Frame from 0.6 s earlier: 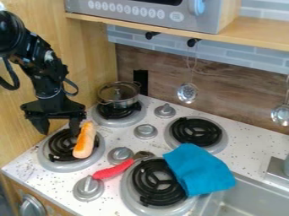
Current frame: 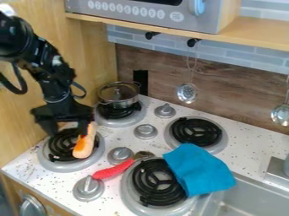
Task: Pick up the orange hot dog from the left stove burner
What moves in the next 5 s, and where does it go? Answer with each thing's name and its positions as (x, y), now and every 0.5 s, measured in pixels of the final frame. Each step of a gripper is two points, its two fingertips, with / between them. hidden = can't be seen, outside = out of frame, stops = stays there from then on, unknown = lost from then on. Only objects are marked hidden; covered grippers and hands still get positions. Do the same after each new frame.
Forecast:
orange hot dog: (85, 140) (85, 140) (85, 140) (85, 140) (85, 140) (83, 140) (81, 141) (87, 143) (96, 151) (99, 154) (99, 154)
black robot gripper: (53, 136)/(83, 136) (64, 136)/(93, 137) (75, 136)/(103, 137) (75, 139)/(103, 140) (73, 142)/(100, 144) (70, 143)/(95, 147) (70, 143)/(92, 146) (82, 141)/(100, 144) (110, 135)/(119, 136) (106, 135)/(119, 138) (82, 141)/(106, 147)

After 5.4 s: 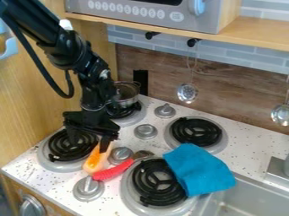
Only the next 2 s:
orange hot dog: (99, 154) (98, 154) (100, 151) (109, 142) (118, 134)
black robot gripper: (74, 145)/(102, 153) (78, 152)/(106, 159) (84, 153)/(110, 159) (95, 145)/(119, 151) (105, 138)/(129, 143)

